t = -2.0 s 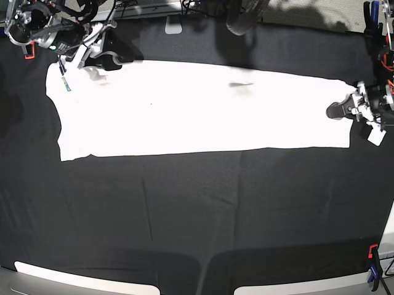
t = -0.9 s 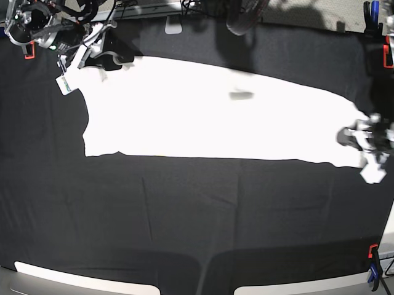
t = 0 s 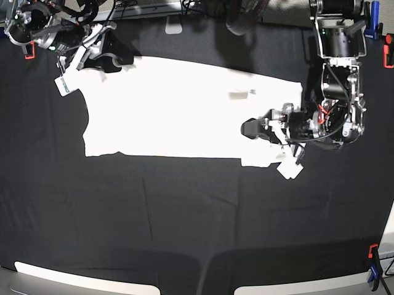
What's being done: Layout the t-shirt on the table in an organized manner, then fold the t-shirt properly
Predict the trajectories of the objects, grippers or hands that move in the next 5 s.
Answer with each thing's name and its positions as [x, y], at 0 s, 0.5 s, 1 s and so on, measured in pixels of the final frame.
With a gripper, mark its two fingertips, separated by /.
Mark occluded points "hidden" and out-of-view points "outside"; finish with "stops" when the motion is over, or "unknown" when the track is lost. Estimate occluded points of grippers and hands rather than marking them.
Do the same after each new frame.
white t-shirt: [187, 112] [186, 111] [185, 111] [185, 111] [185, 111] [185, 111] [185, 111] [185, 111] [186, 110] [146, 114] [135, 121]
robot's left gripper: [246, 128]/[245, 128] [236, 148]/[229, 144] stops
robot's right gripper: [124, 64]/[113, 70] [125, 74]/[109, 82] [73, 116]/[57, 118] [89, 115]/[75, 111] [85, 131]/[75, 127] [85, 130]/[75, 127] [84, 134]/[69, 131] [102, 125]/[90, 119] [129, 119]/[115, 117] [71, 118]/[69, 118] [60, 140]/[58, 140]

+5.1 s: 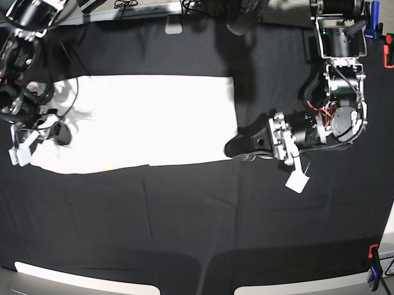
white t-shirt: [135, 122] [172, 125] [181, 125] [190, 125] [191, 124] [192, 123] [192, 127] [193, 133] [197, 131] [202, 125] [194, 122]
robot's left gripper: [235, 149]/[229, 145] [235, 150]/[229, 146] [235, 150]/[229, 146] [235, 151]/[229, 147] [234, 150]/[228, 146] [192, 93]/[182, 88] [195, 85]/[182, 79] [213, 99]/[197, 91] [249, 120]/[233, 113] [252, 133]/[235, 125] [216, 142]/[200, 128]
robot's right gripper: [64, 143]/[61, 143] [159, 141]/[157, 142] [206, 144]/[203, 145] [247, 144]/[230, 152] [185, 175]/[166, 183] [148, 211]/[131, 213] [168, 186]/[153, 189] [164, 160]/[149, 163] [154, 142]/[141, 143] [161, 101]/[147, 107] [168, 87]/[155, 93]

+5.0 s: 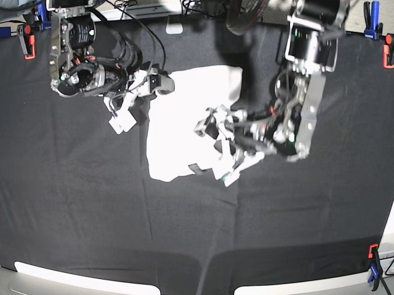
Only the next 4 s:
robot's left gripper: [216, 142]/[200, 128] [251, 153]/[234, 140] [234, 183]/[215, 170] [320, 169]/[297, 163] [357, 107]/[333, 101] [344, 25]/[322, 18] outside outside outside
robot's right gripper: [168, 87]/[155, 93] [164, 83]/[150, 89] [159, 87]/[143, 96] [120, 72]/[103, 80] [111, 18]/[94, 27] outside outside outside outside/[131, 0]

